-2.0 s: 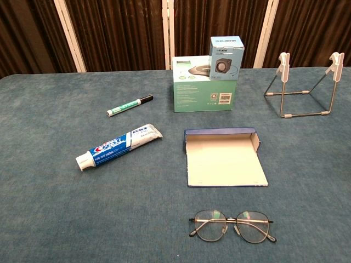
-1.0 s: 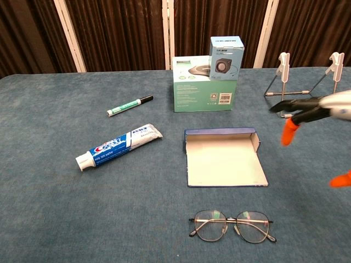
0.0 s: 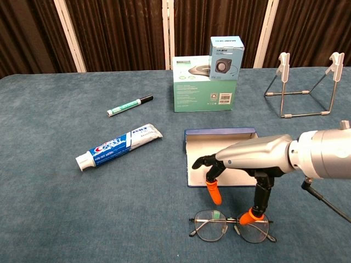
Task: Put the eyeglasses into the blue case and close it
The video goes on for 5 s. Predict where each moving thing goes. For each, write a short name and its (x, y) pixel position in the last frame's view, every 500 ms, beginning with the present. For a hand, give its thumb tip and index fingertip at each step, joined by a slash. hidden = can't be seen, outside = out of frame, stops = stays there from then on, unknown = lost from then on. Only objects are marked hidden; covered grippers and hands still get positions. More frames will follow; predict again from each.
black wire-frame eyeglasses: (233, 226) (232, 227) (234, 224) (233, 222) (231, 202) (225, 171) (223, 146) (222, 141) (224, 151) (224, 150) (225, 146)
right robot hand: (241, 221)/(218, 203) (234, 231)/(216, 213) (237, 223)/(224, 210) (236, 222)/(229, 214) (230, 200)/(228, 196) (224, 169)/(224, 165) (221, 145)/(222, 141) (220, 140)/(222, 137) (227, 154)/(199, 108) (223, 154)/(197, 110) (223, 147)/(202, 104)

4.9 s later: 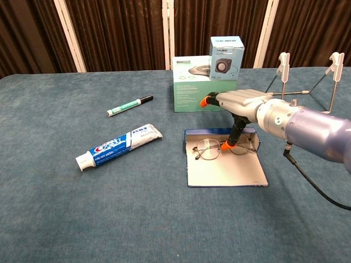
black wire-frame eyeglasses: (225, 147) (225, 144) (225, 142) (225, 142) (225, 142) (225, 141) (223, 138) (222, 134) (220, 139) (216, 153) (204, 163)
blue glasses case: (224, 157) (225, 157) (225, 157) (225, 157) (225, 157) (225, 156) (222, 150) (219, 140) (218, 142) (216, 157) (206, 165)
right robot hand: (223, 147)/(201, 105) (225, 144)/(203, 100) (234, 148)/(207, 99) (246, 181)/(211, 134) (240, 187)/(208, 150) (237, 187)/(210, 156) (233, 179)/(211, 157) (228, 162)/(212, 148) (229, 158)/(219, 148) (233, 165)/(228, 158) (225, 166)/(218, 159)

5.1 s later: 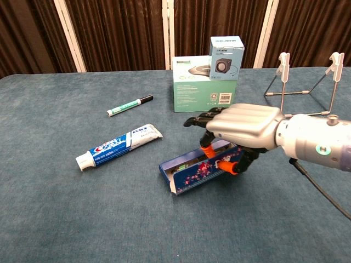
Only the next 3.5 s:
blue glasses case: (201, 165) (190, 162) (187, 162) (187, 162) (187, 162) (196, 167) (198, 166) (199, 165)
right robot hand: (219, 164)/(212, 157) (202, 152)/(195, 144) (197, 150)/(168, 122) (206, 163)/(163, 122) (205, 177)/(166, 142) (205, 178)/(180, 155) (216, 169)/(180, 138) (314, 131)/(276, 65)

